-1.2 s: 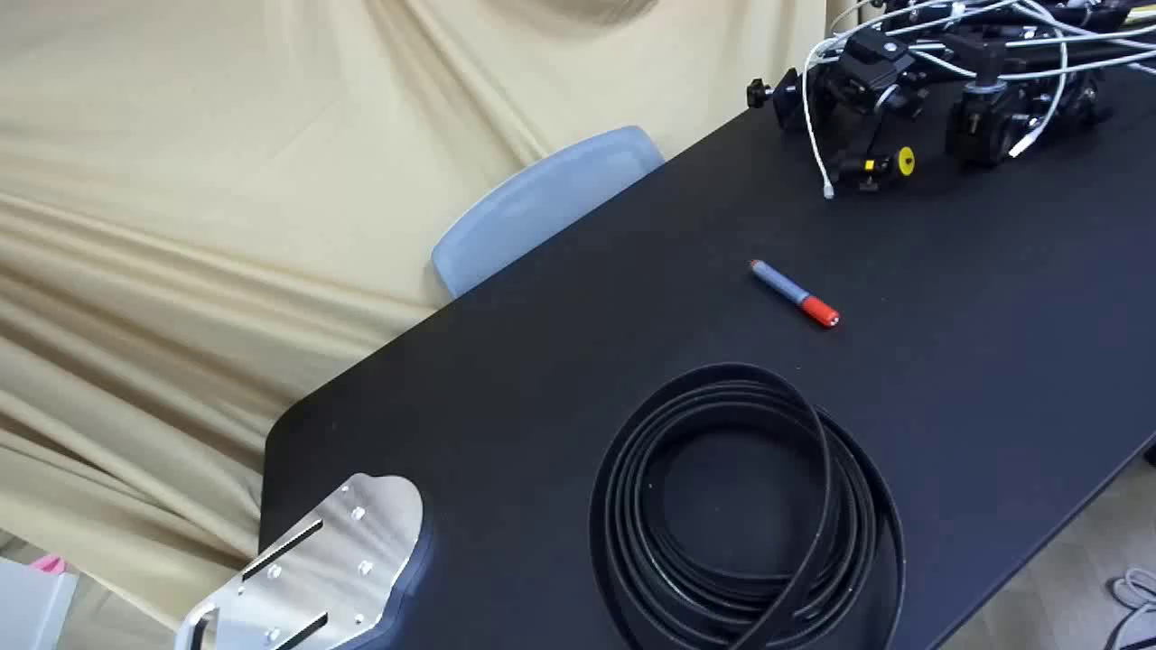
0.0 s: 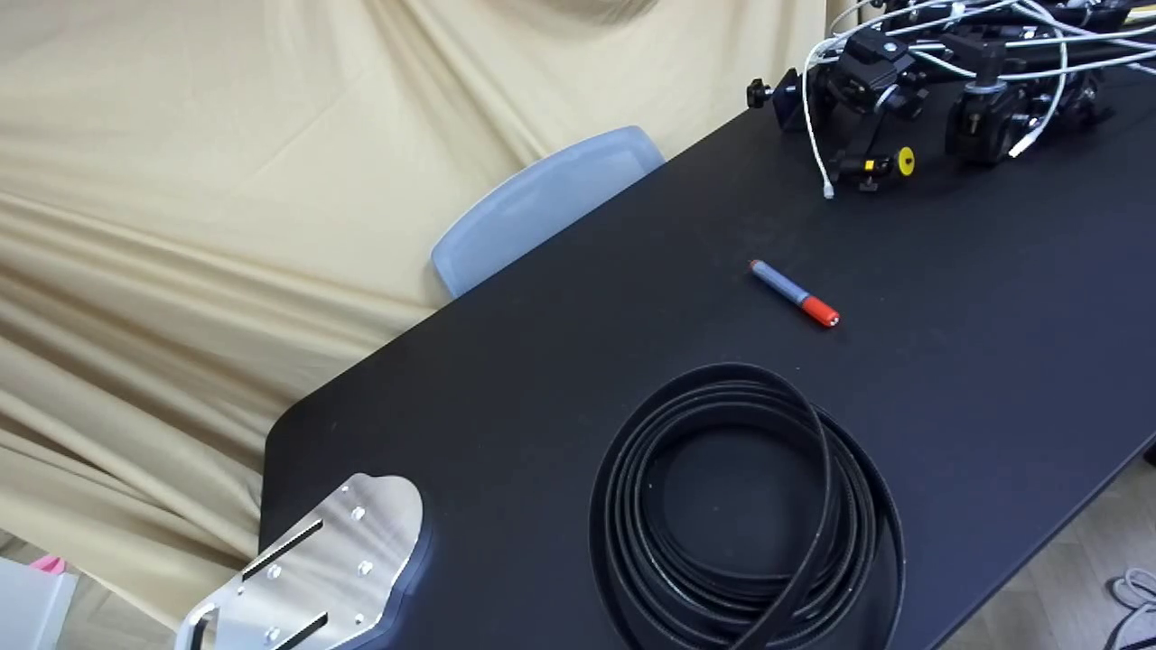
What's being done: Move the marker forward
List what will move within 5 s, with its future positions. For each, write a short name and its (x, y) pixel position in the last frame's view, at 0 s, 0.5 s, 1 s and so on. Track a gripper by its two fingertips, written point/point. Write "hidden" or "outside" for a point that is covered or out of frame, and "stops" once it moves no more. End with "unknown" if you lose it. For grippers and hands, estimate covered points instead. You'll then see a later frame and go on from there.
blue-gray marker with red cap: (795, 292) (795, 292) (795, 292) (795, 292) (795, 292) (795, 292) (795, 292) (795, 292) (793, 294) (797, 297) (825, 299)
black robot gripper: outside outside (867, 89)/(930, 49) (781, 155)/(848, 112) (776, 178)/(843, 132) (768, 250)/(833, 195) (746, 285)/(809, 237) (751, 301)/(804, 263) (763, 302)/(797, 279) (777, 298)/(794, 285) (798, 299)/(818, 284)

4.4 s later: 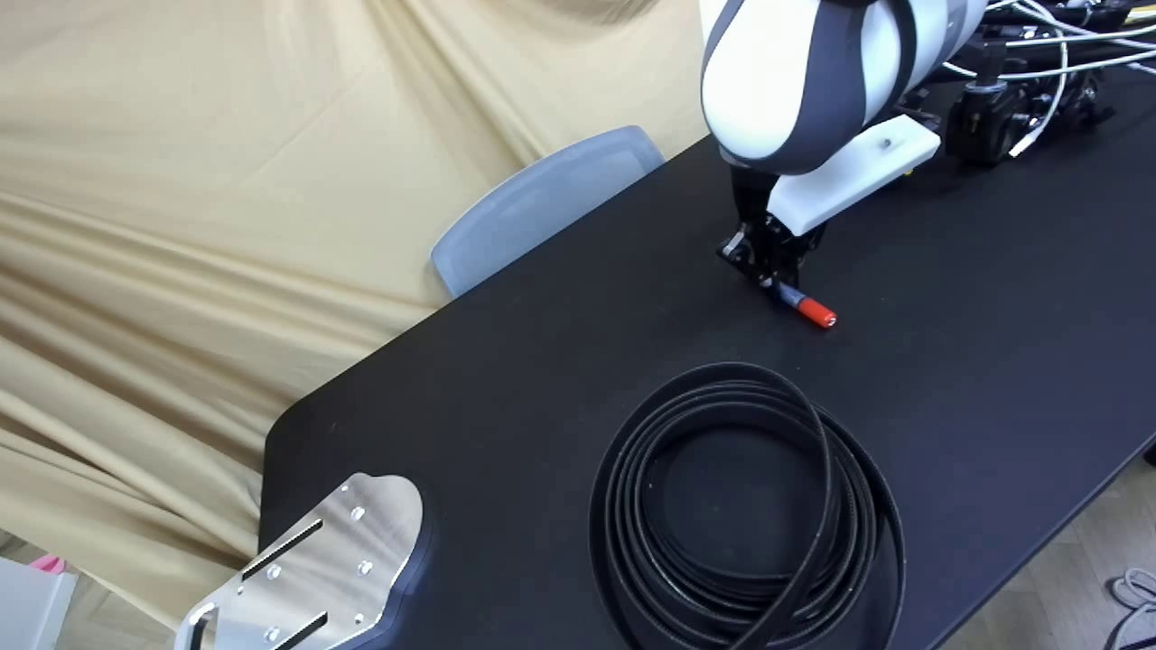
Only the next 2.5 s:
blue-gray marker with red cap: (791, 296) (819, 299) (847, 301) (895, 313) (946, 327) (986, 338)
black robot gripper: (773, 298)/(789, 285) (794, 299)/(813, 284) (815, 300)/(837, 284) (862, 308)/(886, 292) (913, 317)/(938, 301) (954, 325)/(981, 309)

